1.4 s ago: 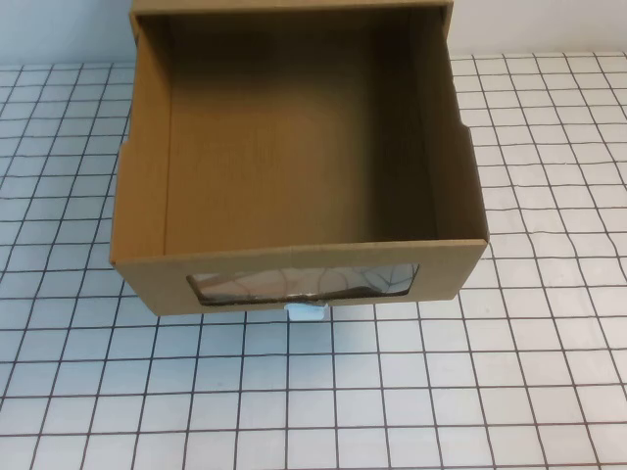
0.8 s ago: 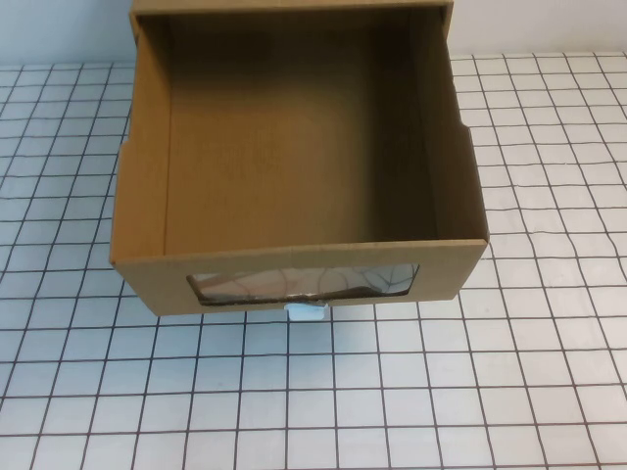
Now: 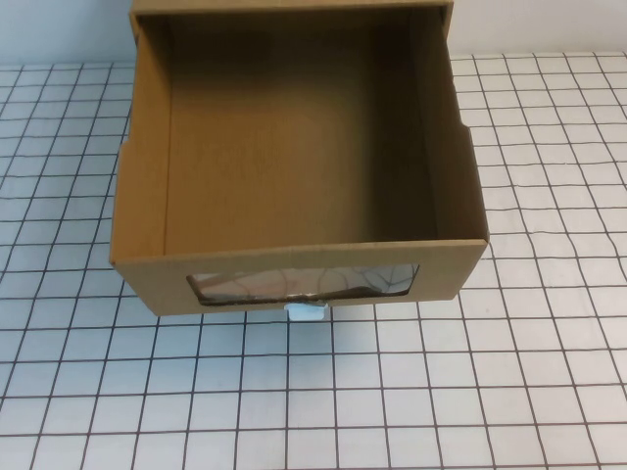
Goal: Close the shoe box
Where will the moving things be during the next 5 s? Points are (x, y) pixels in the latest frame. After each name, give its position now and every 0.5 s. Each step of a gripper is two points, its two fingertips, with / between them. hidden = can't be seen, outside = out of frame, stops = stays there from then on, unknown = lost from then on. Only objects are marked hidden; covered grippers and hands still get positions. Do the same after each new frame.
brown cardboard shoe box drawer: (298, 159) (298, 159) (298, 159) (298, 159) (298, 159) (298, 159) (298, 159) (298, 159) (298, 159) (297, 154) (290, 131)
right gripper: outside outside outside outside outside outside outside (535, 192)/(536, 211) (349, 329)/(347, 344) (233, 349)/(234, 362) (222, 245)/(223, 255)

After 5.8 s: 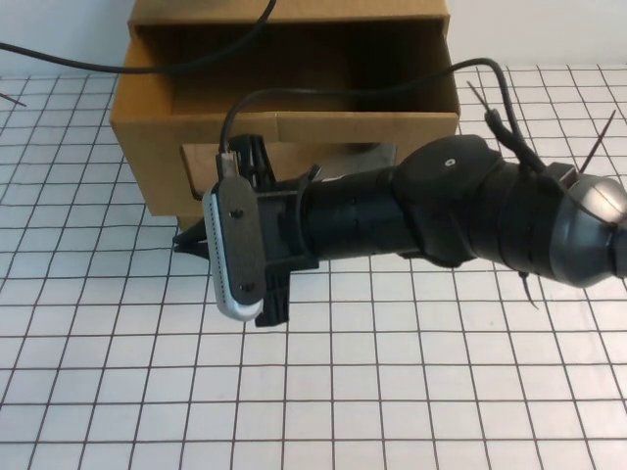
brown cardboard shoe box drawer: (286, 117) (286, 105) (288, 84) (287, 79) (287, 81) (286, 77) (285, 68) stops
left gripper: outside (170, 4)/(184, 5) (170, 3)/(186, 5) (168, 3)/(184, 4) (166, 2)/(183, 3) (168, 2)/(183, 3) outside outside outside outside (4, 359)/(13, 375)
right gripper: (173, 239)/(174, 249) (219, 205)/(220, 217) (232, 136)/(232, 145) (217, 119)/(217, 127) (200, 112)/(200, 121) (247, 123)/(247, 133) (265, 117)/(265, 127) outside outside outside outside

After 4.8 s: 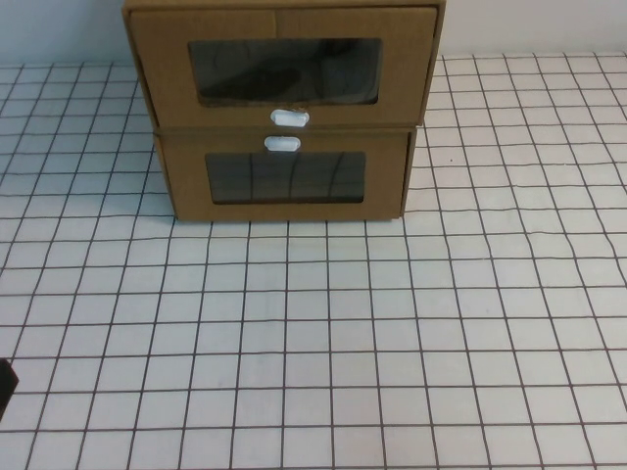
left gripper: (6, 360)/(17, 378) (1, 357)/(8, 369) (0, 358)/(5, 366) outside outside outside outside outside outside outside outside

